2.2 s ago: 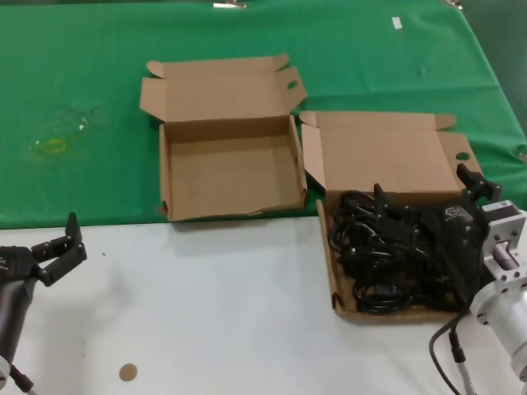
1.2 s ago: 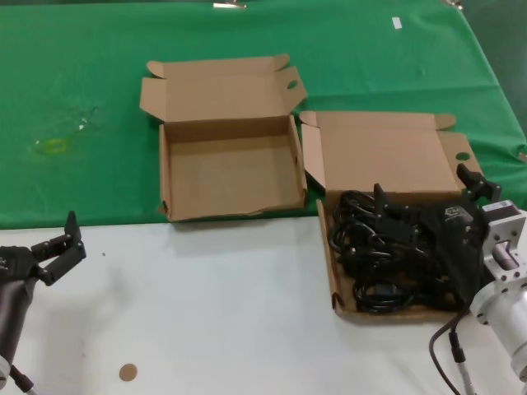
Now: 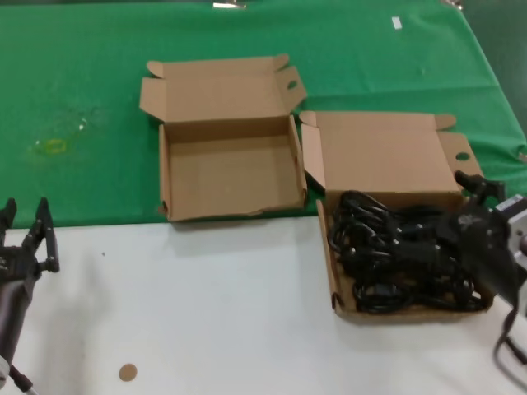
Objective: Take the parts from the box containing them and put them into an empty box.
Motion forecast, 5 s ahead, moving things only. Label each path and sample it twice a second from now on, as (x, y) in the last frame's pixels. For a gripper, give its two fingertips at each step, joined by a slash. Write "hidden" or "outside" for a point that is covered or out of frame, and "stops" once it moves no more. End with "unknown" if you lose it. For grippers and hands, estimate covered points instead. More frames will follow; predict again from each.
black bundled power cord: (394, 258) (394, 258) (394, 258) (394, 258) (394, 258) (394, 258) (394, 258) (394, 257) (385, 235) (375, 213) (366, 192)
robot's left gripper: (12, 208)/(50, 205) (26, 205)/(37, 204) stops
robot's right gripper: (388, 217)/(458, 177) (409, 258)/(459, 199) (425, 230)/(476, 165) (415, 253)/(462, 182) (400, 295)/(436, 219) (404, 311)/(434, 238) (412, 293)/(437, 235) (411, 279)/(427, 241) (413, 266)/(419, 252) (413, 252)/(418, 240) (383, 200)/(388, 189)

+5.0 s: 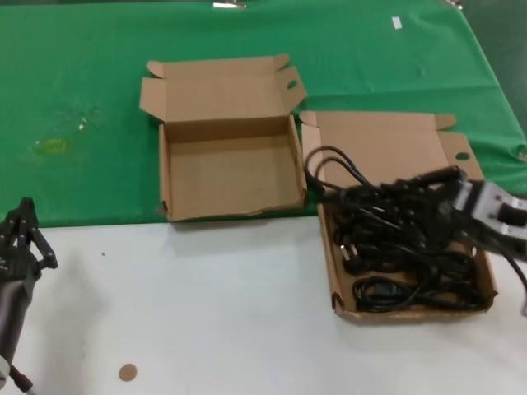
black bundled power cord: (366, 192) (300, 165) (233, 139) (229, 146) (228, 152) (229, 157) (230, 162) stops
robot's left gripper: (29, 204)/(35, 204) (29, 204)/(35, 204) (29, 204)/(35, 204) (29, 204)/(35, 204) (29, 204)/(35, 204) (29, 204)/(35, 204) (26, 205)/(37, 204) (11, 208)/(51, 205) outside/(64, 209) outside/(73, 214) outside/(75, 214)
robot's right gripper: (383, 200)/(388, 189) (313, 160)/(317, 149) (250, 146)/(253, 136) (234, 149)/(238, 139) (242, 154)/(248, 139) (242, 151)/(254, 119) (238, 167)/(267, 111) (245, 173)/(290, 116) (268, 175)/(327, 126) (305, 177)/(374, 141) (353, 184)/(429, 160)

